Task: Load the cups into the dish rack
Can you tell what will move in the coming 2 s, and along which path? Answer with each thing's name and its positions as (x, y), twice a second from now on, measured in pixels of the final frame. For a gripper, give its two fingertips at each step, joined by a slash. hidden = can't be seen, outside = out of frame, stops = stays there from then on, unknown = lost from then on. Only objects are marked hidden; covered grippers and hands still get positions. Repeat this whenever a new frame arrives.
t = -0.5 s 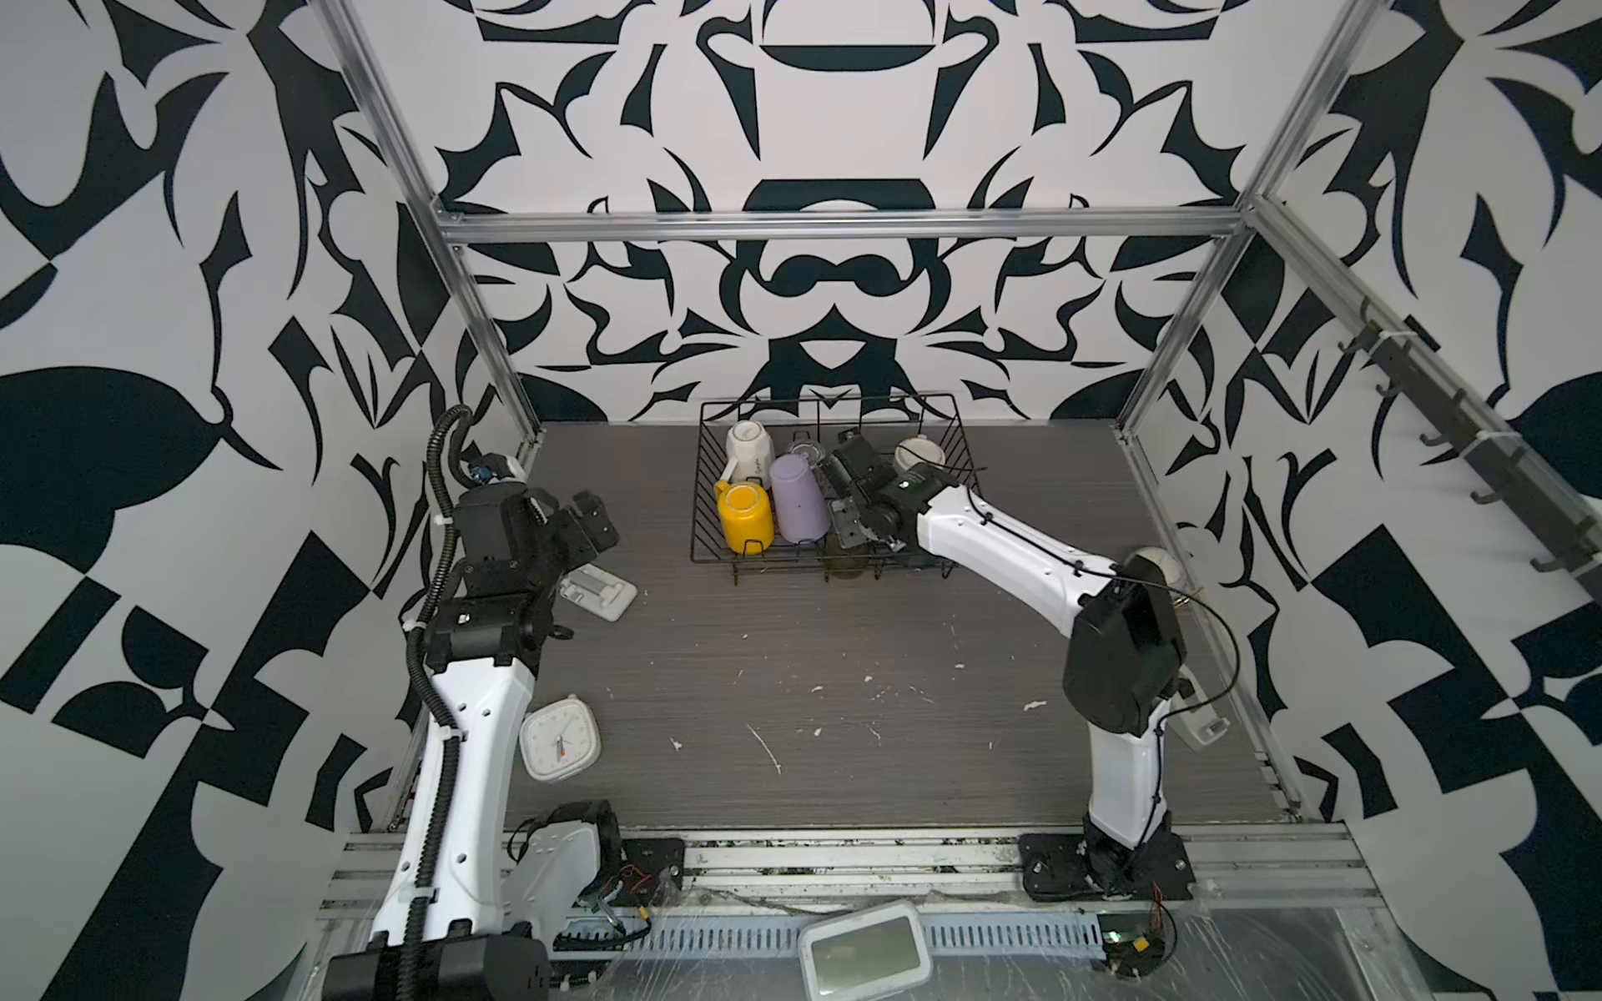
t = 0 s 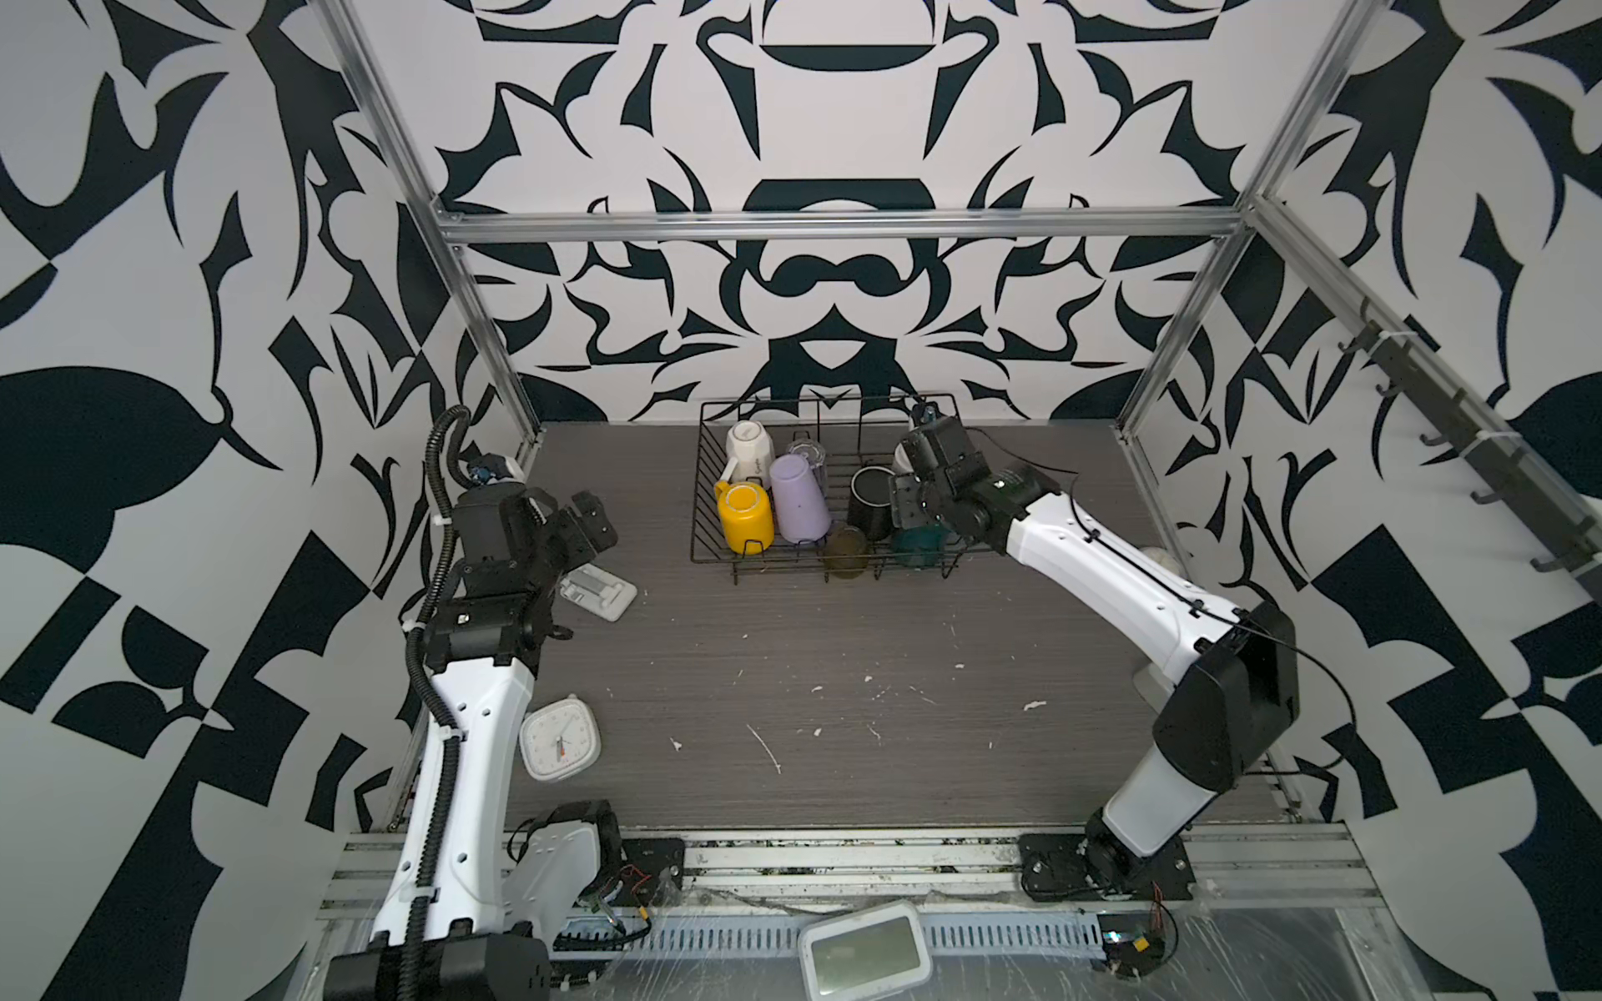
robot's left gripper: (529, 538)/(595, 505) (533, 541)/(598, 509) (547, 568)/(612, 540) (549, 597)/(611, 574) (565, 582)/(627, 566)
robot's right gripper: (896, 496)/(942, 488) (911, 543)/(959, 535) (1000, 541)/(1061, 549) (1013, 556)/(1075, 560) (1002, 596)/(1062, 593)

